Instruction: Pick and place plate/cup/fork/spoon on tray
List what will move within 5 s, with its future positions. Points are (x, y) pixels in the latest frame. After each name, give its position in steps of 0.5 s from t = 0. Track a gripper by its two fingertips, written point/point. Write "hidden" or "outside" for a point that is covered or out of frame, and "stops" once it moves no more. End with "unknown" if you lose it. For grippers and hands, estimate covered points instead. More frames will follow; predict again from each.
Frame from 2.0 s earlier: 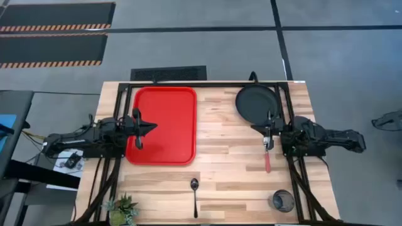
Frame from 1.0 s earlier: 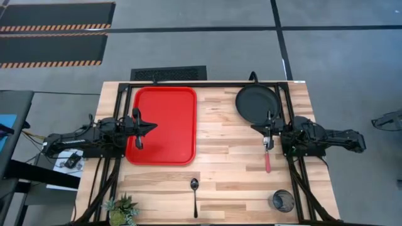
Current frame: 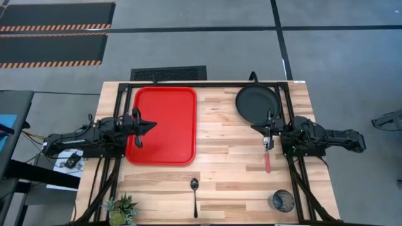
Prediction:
robot's left gripper: (157, 124)/(157, 124) (157, 120)/(157, 120) (160, 115)/(160, 115) (151, 113)/(151, 113) (139, 107)/(141, 108) (136, 107)/(140, 109) (155, 113)/(156, 115) (168, 146)/(168, 148) (168, 158)/(167, 165) (168, 159)/(167, 167) (169, 161)/(169, 162)

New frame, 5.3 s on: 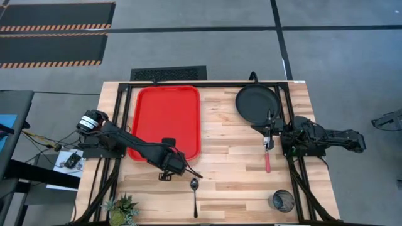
red tray: (166, 123) (173, 125) (179, 127) (185, 129) (188, 132) (192, 133) (194, 136) stops
robot's left gripper: (172, 158)/(172, 160) (169, 159)/(169, 160) (163, 157)/(162, 157) (156, 154)/(155, 155) (150, 150)/(149, 150) (151, 143)/(150, 143) (152, 143)/(151, 144) (153, 144)/(151, 144) (155, 138)/(151, 139) (163, 143)/(163, 144) (172, 145)/(172, 145)

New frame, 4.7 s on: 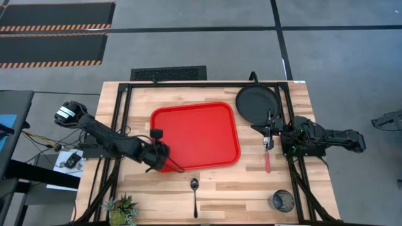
robot's left gripper: (167, 147)/(167, 147) (176, 143)/(176, 143) (175, 142)/(175, 142) (178, 142)/(178, 142) (179, 142)/(179, 142) (180, 140)/(180, 140) (171, 140)/(171, 140) (167, 134)/(167, 134) (167, 130)/(167, 130) (166, 123)/(166, 123) (166, 126)/(166, 126)
robot's right gripper: (251, 127)/(251, 126) (251, 127)/(251, 126) (251, 127)/(251, 125) (251, 127)/(251, 125) (251, 127)/(251, 125) (250, 128)/(250, 128) (245, 142)/(245, 142) (236, 155)/(236, 155) (231, 165)/(231, 165) (229, 168)/(229, 168) (229, 169)/(228, 169)

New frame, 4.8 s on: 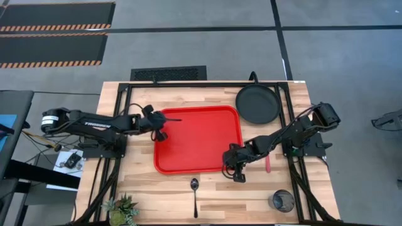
robot's left gripper: (166, 121)/(166, 121) (161, 127)/(161, 127) (161, 127)/(161, 127) (161, 127)/(161, 127) (164, 129)/(164, 129) (151, 126)/(151, 126) (155, 128)/(155, 128) (156, 129)/(156, 129) (156, 130)/(156, 130) (155, 125)/(155, 125) (163, 127)/(163, 127)
robot's right gripper: (227, 170)/(227, 170) (240, 151)/(240, 150) (237, 162)/(237, 161) (236, 167)/(236, 166) (229, 161)/(229, 161) (246, 147)/(246, 146) (246, 146)/(246, 146) (245, 148)/(245, 148) (245, 150)/(245, 150) (247, 145)/(247, 145) (247, 124)/(248, 122)

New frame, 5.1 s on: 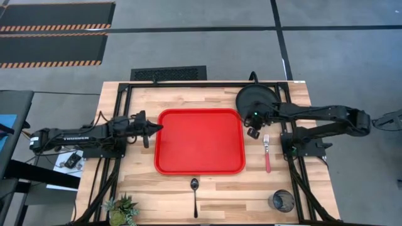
black plate: (258, 104) (258, 104) (260, 98) (246, 96) (221, 115) (210, 134) (208, 142) stops
robot's right gripper: (248, 124)/(249, 121) (251, 124)/(254, 117) (253, 117)/(253, 116) (242, 109)/(242, 108) (219, 139)/(219, 138) (212, 162)/(212, 161) (211, 165)/(211, 164) (212, 164)/(211, 164) (211, 162)/(211, 161) (214, 162)/(214, 162) (214, 164)/(214, 164)

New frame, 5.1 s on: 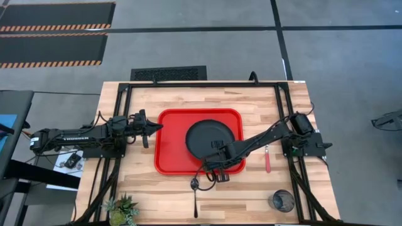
black plate: (210, 140) (205, 139) (200, 138) stops
robot's right gripper: (214, 165)/(214, 164) (210, 165)/(210, 165) (207, 161)/(206, 160) (207, 160)/(206, 159) (208, 162)/(207, 160) (209, 162)/(208, 158) (208, 160)/(207, 158) (203, 156)/(203, 156) (200, 153)/(200, 153) (220, 171)/(220, 170) (238, 183)/(238, 183)

